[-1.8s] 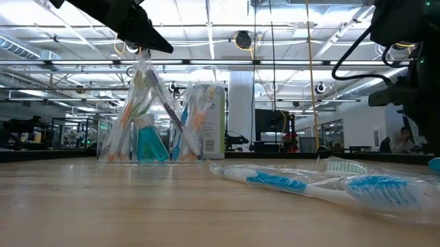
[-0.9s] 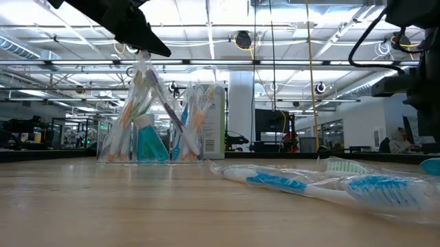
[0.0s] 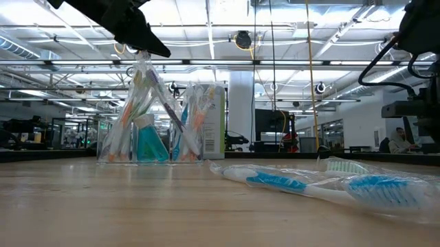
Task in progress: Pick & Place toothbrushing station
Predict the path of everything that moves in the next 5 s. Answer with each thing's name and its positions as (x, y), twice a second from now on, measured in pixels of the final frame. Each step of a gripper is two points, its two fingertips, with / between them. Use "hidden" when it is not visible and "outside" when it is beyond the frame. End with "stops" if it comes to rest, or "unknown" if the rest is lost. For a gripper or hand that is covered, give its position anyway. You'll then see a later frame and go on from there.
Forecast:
robot's left gripper: (171, 55)/(170, 53) (171, 54)/(171, 52) (170, 56)/(169, 55) (172, 52)/(172, 50) (175, 47)/(176, 43) stops
robot's right gripper: outside outside (415, 148)/(432, 153) outside outside outside outside outside outside (432, 154)/outside (436, 167)/outside

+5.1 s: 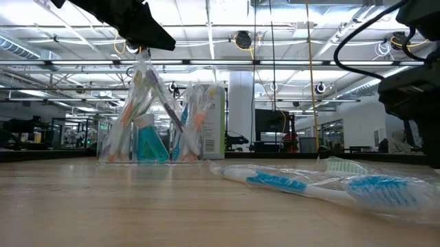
small blue mouthwash bottle: hidden (345, 120) (262, 81) (173, 84) (140, 103) (158, 101) (164, 106) (164, 118) (170, 133) (171, 139) (170, 139)
clear plastic organizer: (151, 141) (151, 141) (151, 141) (151, 141) (151, 141) (155, 141) (155, 141) (157, 142) (161, 142) stops
wrapped purple and white toothbrush: (172, 112) (172, 112) (172, 112) (172, 112) (172, 114) (175, 118) (176, 119) (178, 119) (182, 119) stops
robot's left gripper: (175, 47)/(176, 44) (175, 47)/(176, 43) (172, 35)/(172, 29) (148, 7)/outside (143, 18)/(141, 9) (143, 17)/(141, 9) (143, 17)/(141, 9) (143, 17)/(141, 9) (143, 17)/(141, 9) (140, 23)/(138, 15) (140, 23)/(138, 15)
robot's right gripper: (438, 168)/outside (371, 143)/(378, 149) (258, 48)/(260, 55) (162, 51)/(165, 57) (144, 83)/(150, 86) (159, 77)/(165, 79) (160, 86)/(166, 88) (159, 98)/(165, 100) (158, 102)/(169, 103) (163, 98)/(174, 99) (202, 100)/(209, 102)

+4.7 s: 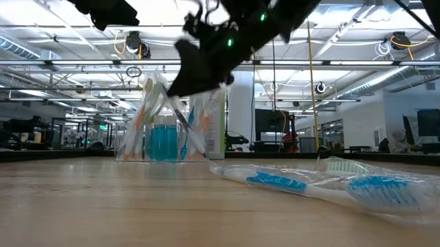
wrapped green and white toothbrush: (382, 172) (382, 172) (382, 172) (384, 172) (389, 172) (393, 172) stops
robot's right gripper: (171, 94)/(181, 95) (241, 111)/(246, 117) (286, 114)/(289, 125) (341, 120)/(306, 131) (393, 180)/(357, 177) (370, 204)/(369, 204) (305, 92)/(305, 92) (369, 108)/(365, 113) (407, 144)/(392, 159) (411, 186)/(390, 196) (390, 188)/(388, 189)

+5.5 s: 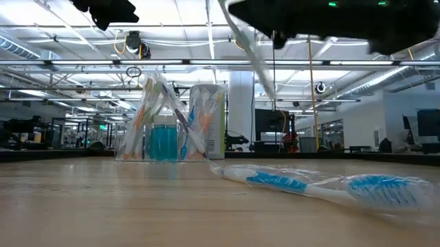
wrapped green and white toothbrush: (246, 45) (207, 72) (195, 97) (199, 114) (201, 117) (202, 117) stops
wrapped purple and white toothbrush: (181, 117) (181, 117) (182, 118) (181, 117) (180, 115) (179, 115) (179, 115) (180, 115) (185, 112) (193, 107) (189, 112)
robot's left gripper: (140, 20)/(136, 11) (140, 20)/(136, 11) (139, 21)/(135, 13) (138, 23)/(134, 16) (138, 24)/(134, 15) (130, 37)/(126, 29) (134, 78)/(132, 73) (158, 97)/(158, 96) (175, 81)/(175, 81) (199, 86)/(199, 86) (198, 70)/(198, 70)
robot's right gripper: (228, 13)/(228, 13) (195, 38)/(195, 38) (190, 71)/(190, 71) (202, 89)/(202, 89) (205, 99)/(207, 98) (206, 97)/(217, 92) (205, 86)/(211, 83) (208, 84)/(208, 84) (208, 84)/(208, 84) (182, 95)/(182, 95) (203, 92)/(203, 92)

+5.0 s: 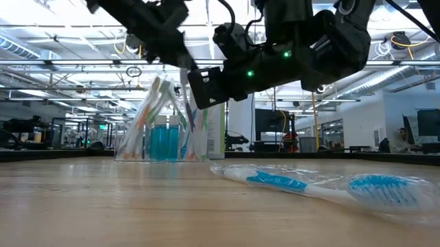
wrapped blue and white toothbrush: (326, 188) (326, 188) (326, 188) (328, 189) (317, 176) (261, 119) (177, 29) (157, 63) (140, 99) (134, 114) (133, 114)
wrapped purple and white toothbrush: (189, 112) (184, 113) (179, 114) stops
robot's left gripper: (198, 70)/(198, 70) (179, 32)/(179, 32) (204, 28)/(195, 22) (305, 85)/(289, 77) (339, 201)/(335, 205) (281, 114)/(281, 114) (196, 1)/(196, 1) (156, 19)/(156, 19) (150, 69)/(150, 69) (140, 91)/(140, 90) (137, 83)/(141, 78)
robot's right gripper: (203, 92)/(203, 92) (201, 73)/(201, 73) (246, 61)/(246, 61) (268, 89)/(268, 89) (276, 87)/(276, 87) (274, 82)/(274, 82) (271, 78)/(271, 78) stops

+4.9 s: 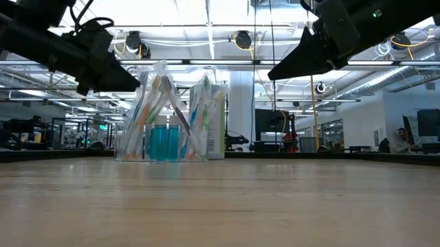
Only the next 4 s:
robot's left gripper: (137, 88)/(141, 85) (129, 56)/(132, 48) (128, 58)/(129, 52) (122, 31)/(117, 22) (104, 29)/(98, 20) (100, 33)/(93, 24) (104, 44)/(98, 36) stops
robot's right gripper: (270, 77)/(270, 77) (269, 76)/(269, 76) (250, 12)/(250, 12) outside outside outside (385, 18)/(385, 18) (391, 14)/(390, 15) (385, 24)/(384, 24)

